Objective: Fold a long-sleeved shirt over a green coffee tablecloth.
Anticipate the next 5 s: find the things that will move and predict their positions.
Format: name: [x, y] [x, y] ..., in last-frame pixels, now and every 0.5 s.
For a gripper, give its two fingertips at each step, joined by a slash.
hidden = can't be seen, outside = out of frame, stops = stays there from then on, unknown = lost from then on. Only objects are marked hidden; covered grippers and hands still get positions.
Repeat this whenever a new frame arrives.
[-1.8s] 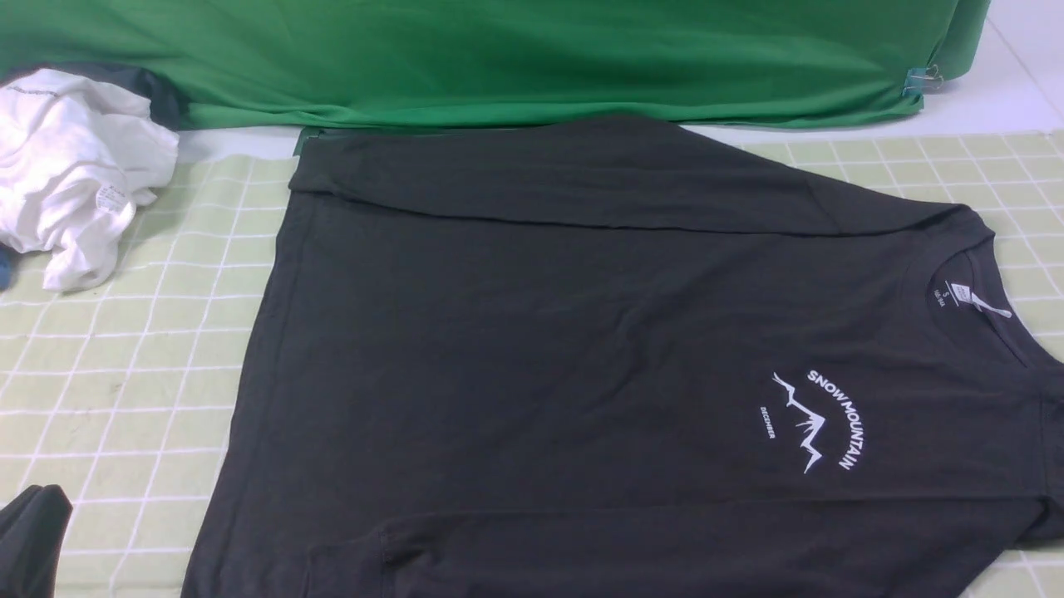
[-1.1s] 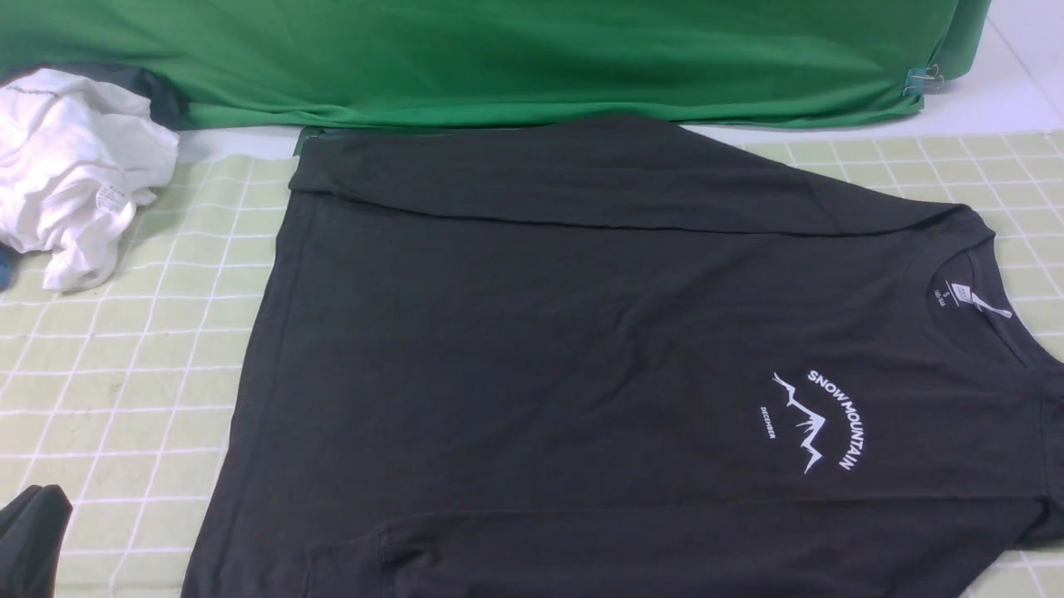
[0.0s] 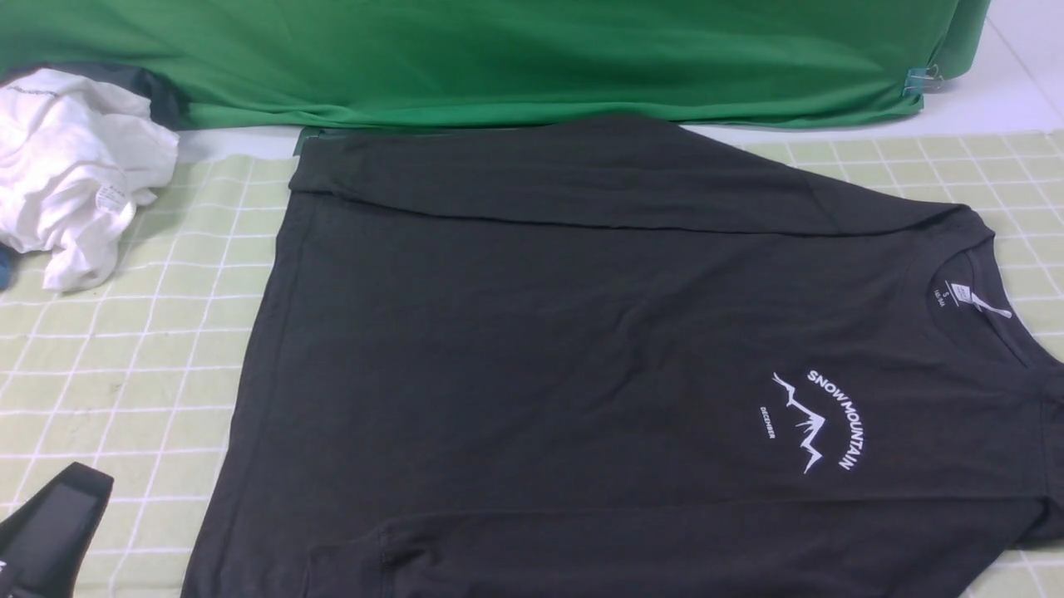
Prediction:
black long-sleeved shirt: [609, 379] [609, 379] [609, 379] [609, 379] [609, 379] [609, 379] [607, 375] [603, 363] [592, 347] stops
robot's left gripper: [84, 485]/[85, 484] outside [285, 530]/[293, 528] [314, 533]/[359, 532] [306, 553]/[356, 553] [340, 568]/[343, 568] [335, 299]/[338, 298] [327, 278]/[330, 277] [333, 238]/[335, 237] [330, 251]/[333, 250] [284, 148]/[318, 130]

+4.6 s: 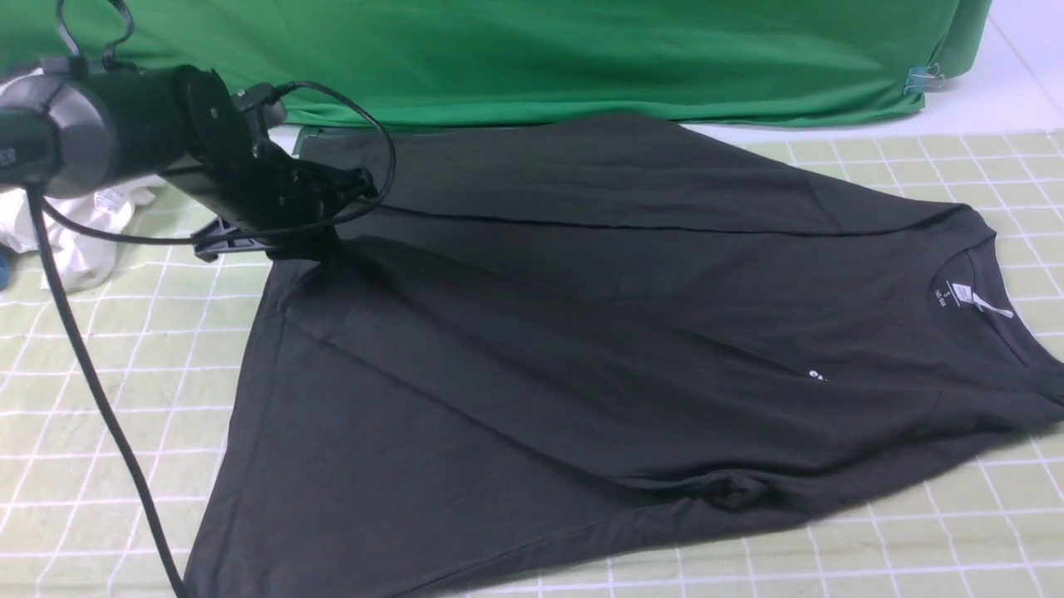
robot's left gripper: [328, 249]/[333, 247] [291, 159]/[326, 136] [326, 208]/[344, 173] [319, 188]/[332, 160] [329, 168]/[330, 166] [324, 109]/[326, 108] [290, 341]/[293, 340] [239, 318]/[289, 301] [152, 411]/[216, 396] outside outside

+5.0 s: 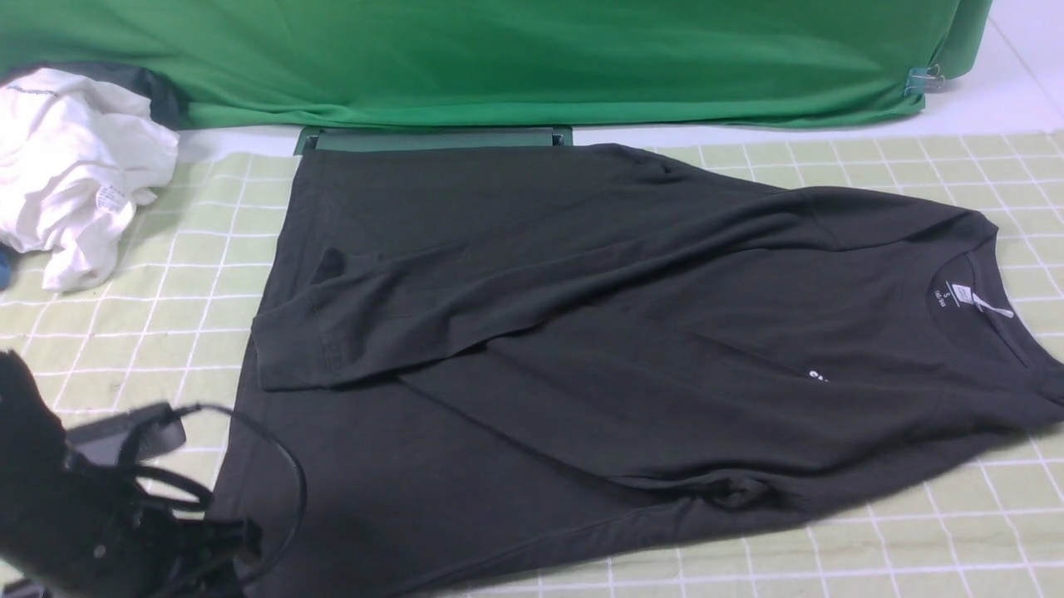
black long-sleeved shirt: [588, 352] [588, 352] [588, 352] [590, 355] [592, 357] [595, 355] [612, 361] [628, 367] [632, 352] [626, 324] [621, 302]
robot's left gripper: outside outside outside [186, 571]/[191, 570] [187, 573]/[192, 572] [183, 574]/[188, 573] outside [158, 542]/[164, 540] [223, 306]/[227, 305] [287, 213]/[290, 212] [305, 211]/[311, 209]
robot's right gripper: outside outside [1013, 407]/[1037, 399] [744, 596]/[772, 544] [689, 572]/[712, 524] [669, 531]/[674, 518] outside [732, 545]/[734, 542] [688, 317]/[690, 315] [652, 218]/[654, 217] [644, 214]/[655, 210]

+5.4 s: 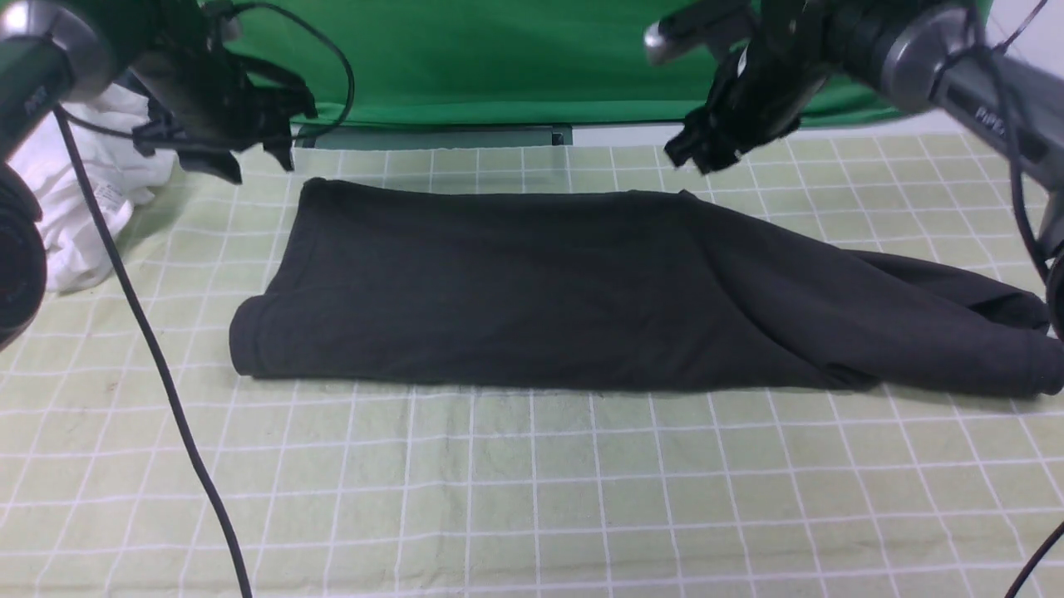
black long-sleeved shirt: [619, 299] [619, 299] [619, 299] [619, 299] [619, 299] [632, 291] [627, 294] [623, 297] [662, 298] [712, 298] [761, 299]
robot's left gripper: [243, 170]/[289, 160] [231, 79]/[292, 65] [267, 77]/[325, 60] [292, 92]/[347, 72] [322, 111]/[375, 91] [322, 112]/[375, 91] [321, 111]/[375, 93] [317, 112]/[371, 94] [317, 111]/[371, 94] [302, 213]/[340, 200] [415, 295]/[469, 285]
robot's right gripper: [652, 155]/[685, 141] outside [1022, 289]/[1042, 290] [986, 342]/[1018, 347] [1014, 279]/[1015, 279] [1042, 229]/[1043, 229] [1024, 230]/outside [958, 287]/[1025, 299] [944, 302]/[965, 305] outside outside

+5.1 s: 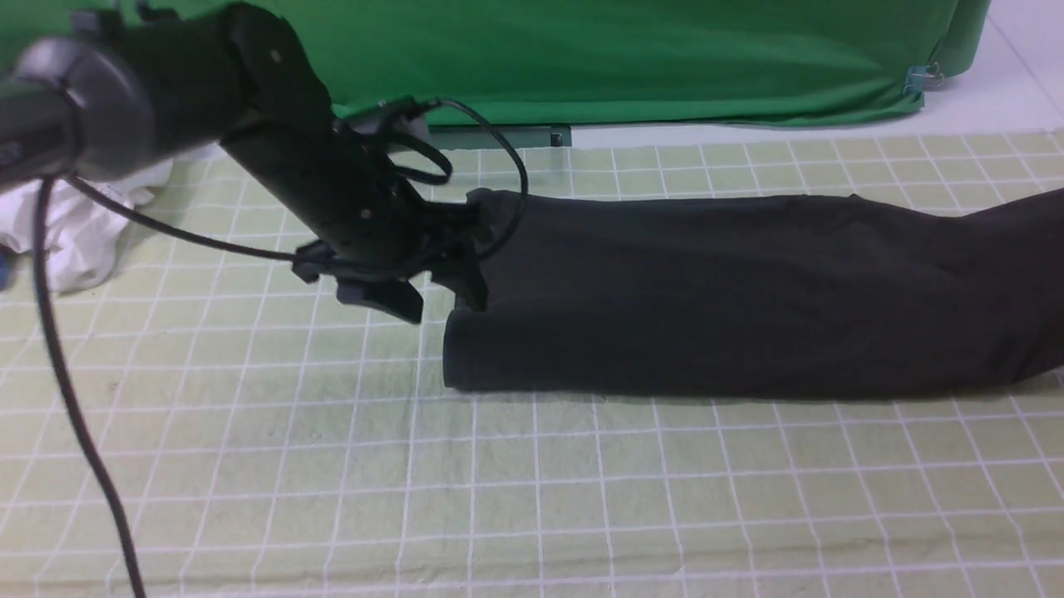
black long-sleeved shirt: [771, 299] [764, 336] [756, 373] [748, 404] [752, 399] [658, 407] stops
robot's left gripper: [427, 311]/[483, 301] [474, 383]/[507, 378] [488, 512]/[497, 512] [458, 531]/[479, 532] [380, 452]/[454, 474] [348, 335]/[351, 335] [351, 333]/[358, 332] [349, 334]/[358, 332] [343, 329]/[354, 328] [334, 343]/[348, 341] [320, 352]/[336, 351]
robot's right gripper: outside outside outside outside [944, 210]/[951, 211] [530, 295]/[541, 296] [479, 310]/[542, 302] [913, 77]/[914, 76] outside [1004, 415]/[1012, 409] [992, 490]/[1006, 479]

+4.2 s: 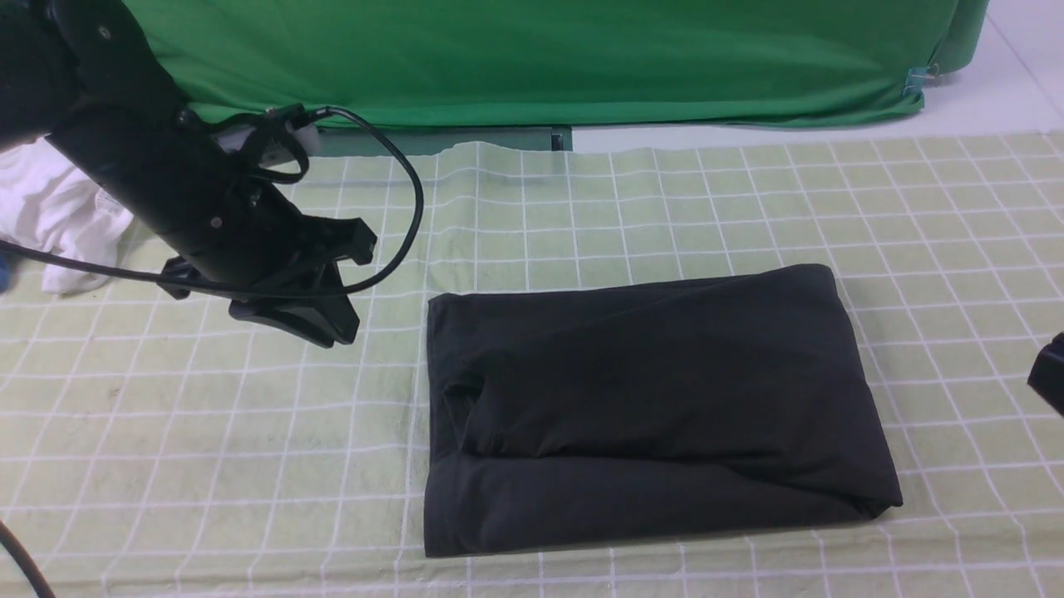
robot's left gripper: [338, 333]/[351, 331] [326, 348]/[340, 346] [320, 353]/[336, 351] [320, 330]/[336, 329] [268, 260]/[287, 260] [116, 185]/[140, 191] [110, 354]/[129, 363] [101, 340]/[103, 340] outside [49, 468]/[52, 468] [71, 505]/[74, 506]
robot's right gripper: [1062, 335]/outside [989, 443]/[1000, 434] [1051, 493]/outside outside outside stops

